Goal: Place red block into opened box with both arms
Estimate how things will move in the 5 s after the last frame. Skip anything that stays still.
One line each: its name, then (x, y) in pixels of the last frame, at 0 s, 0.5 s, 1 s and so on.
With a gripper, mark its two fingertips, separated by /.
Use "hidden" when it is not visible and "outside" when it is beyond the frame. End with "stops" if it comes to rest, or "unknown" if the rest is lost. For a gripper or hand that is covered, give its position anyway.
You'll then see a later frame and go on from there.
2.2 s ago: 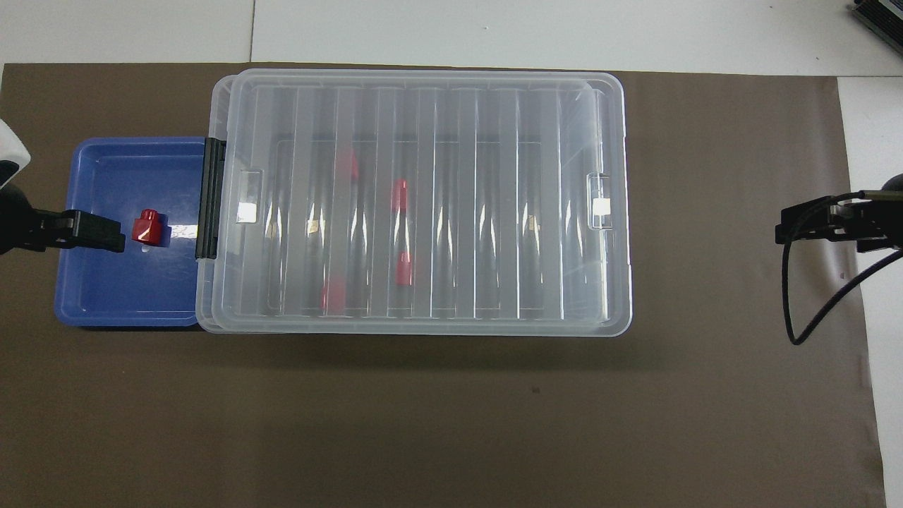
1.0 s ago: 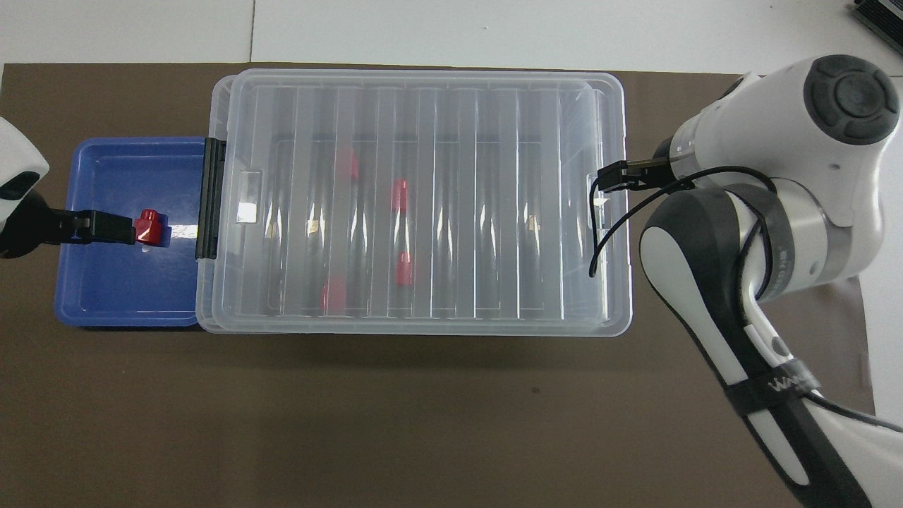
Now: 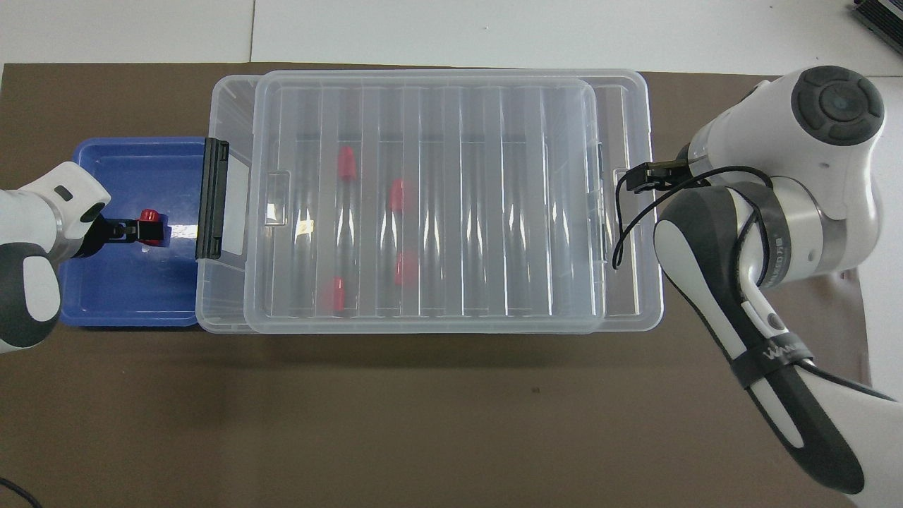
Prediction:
clear ribbed plastic lid: (453, 200) (491, 200) (521, 201) (540, 202) (555, 203) stops
red block: (148, 227) (148, 227) (148, 227) (141, 222) (124, 209) (210, 198) (284, 202) (315, 211) stops
robot's left gripper: (155, 230)/(100, 231) (167, 233)/(117, 233) (163, 232)/(133, 232) (152, 229)/(133, 229) (129, 208)/(106, 210) (238, 194)/(214, 200) (291, 200)/(271, 206) (325, 210)/(307, 214) (330, 213)/(313, 216) (341, 211)/(297, 222) (327, 211)/(275, 226)
robot's right gripper: (697, 183)/(638, 186) (735, 181)/(676, 182) (775, 183)/(714, 185) (787, 182)/(725, 186) (809, 181)/(746, 186) (827, 176)/(759, 179) (879, 228)/(802, 219) (872, 237)/(795, 226) (870, 237)/(793, 227) (860, 238)/(784, 229) (859, 241)/(782, 232)

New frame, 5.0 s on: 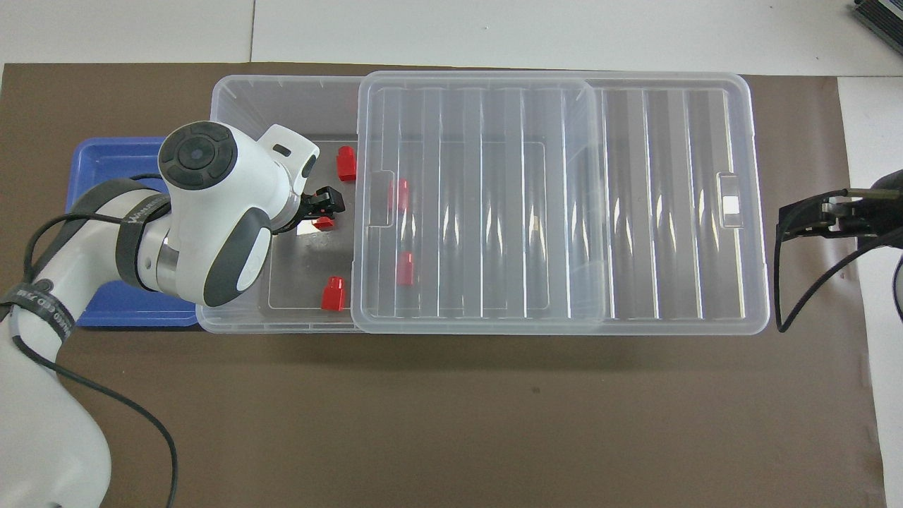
clear ribbed plastic lid: (557, 203) (557, 203) (557, 203) (557, 203) (557, 203) (557, 203) (557, 203) (557, 203) (557, 203) (548, 203) (511, 202)
robot's left gripper: (327, 211)/(275, 226) (290, 218)/(227, 236) (202, 213)/(129, 221) (142, 223)/(69, 222) (142, 235)/(69, 233) (153, 254)/(81, 251) stops
robot's right gripper: (859, 241)/(782, 232) (858, 241)/(782, 233) (837, 241)/(764, 232) (842, 240)/(768, 234) (842, 240)/(768, 234) (838, 240)/(769, 235) (839, 240)/(771, 235) (852, 228)/(817, 227) (825, 179)/(824, 179) (756, 161)/(755, 161) (710, 159)/(710, 159)

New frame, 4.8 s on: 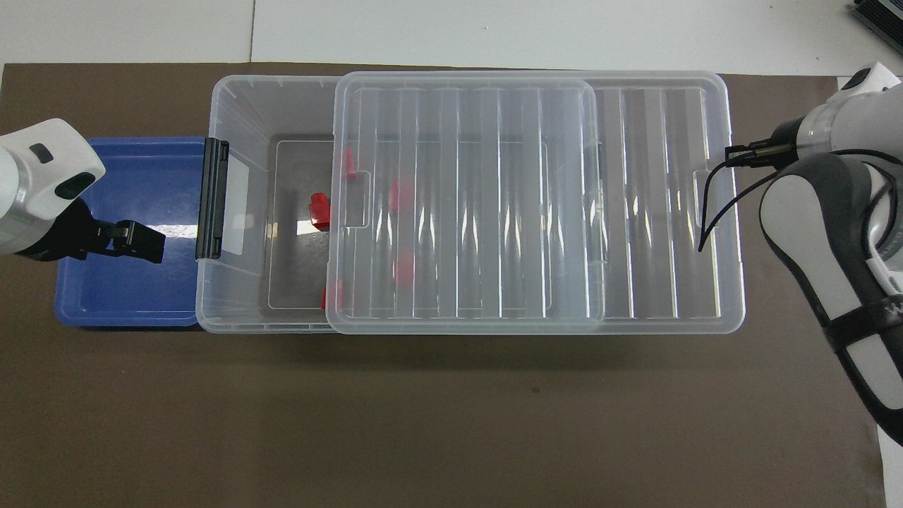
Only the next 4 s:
clear ribbed plastic lid: (533, 202) (479, 202) (439, 202) (421, 202) stops
robot's right gripper: (730, 158)/(729, 158) (677, 161)/(677, 161) (641, 166)/(641, 166) (623, 170)/(623, 170) (620, 174)/(619, 174) (617, 175)/(616, 175) (617, 175)/(616, 175) (692, 178)/(660, 182) (817, 212)/(745, 214)

